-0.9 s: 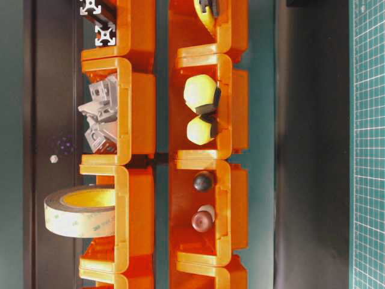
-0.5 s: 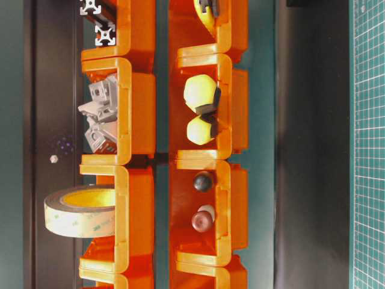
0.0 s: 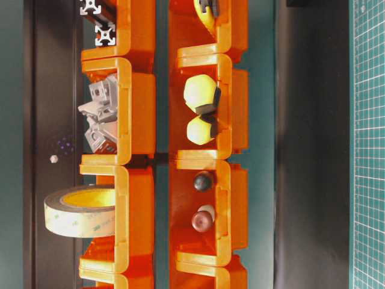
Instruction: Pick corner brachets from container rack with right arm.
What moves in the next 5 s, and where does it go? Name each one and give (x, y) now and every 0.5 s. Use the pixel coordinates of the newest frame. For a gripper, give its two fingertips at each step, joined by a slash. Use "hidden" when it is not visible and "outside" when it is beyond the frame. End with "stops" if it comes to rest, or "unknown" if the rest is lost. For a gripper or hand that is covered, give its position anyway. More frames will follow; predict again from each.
silver corner bracket: (101, 95) (101, 95) (101, 95) (101, 95) (101, 95) (101, 95) (101, 95) (101, 95) (102, 95) (102, 94) (94, 98)
black two-finger gripper: outside outside outside (10, 86)/(7, 89) (28, 89)/(25, 91) (52, 88)/(48, 91) (85, 93)/(80, 95) (103, 92)/(98, 95) (110, 91)/(105, 94) (111, 89)/(107, 93) (98, 92)/(96, 95)

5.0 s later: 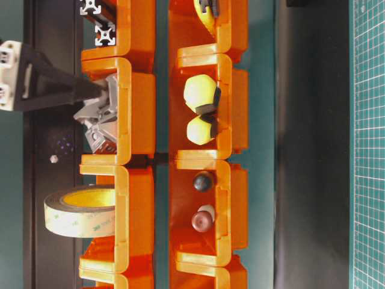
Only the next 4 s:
silver corner bracket: (96, 98) (55, 103) (16, 107) hidden (34, 20) (183, 51) (345, 160) hidden hidden
silver corner bracket: (88, 114) (91, 123) (91, 123) (91, 123) (91, 123) (91, 123) (91, 123) hidden hidden
black two-finger gripper: (101, 91)/(99, 95) (53, 100)/(52, 103) (13, 105)/(13, 108) outside (55, 0)/(40, 11) (226, 36)/(198, 49) (378, 136)/(352, 149) (381, 137)/(344, 152) (384, 137)/(336, 155)

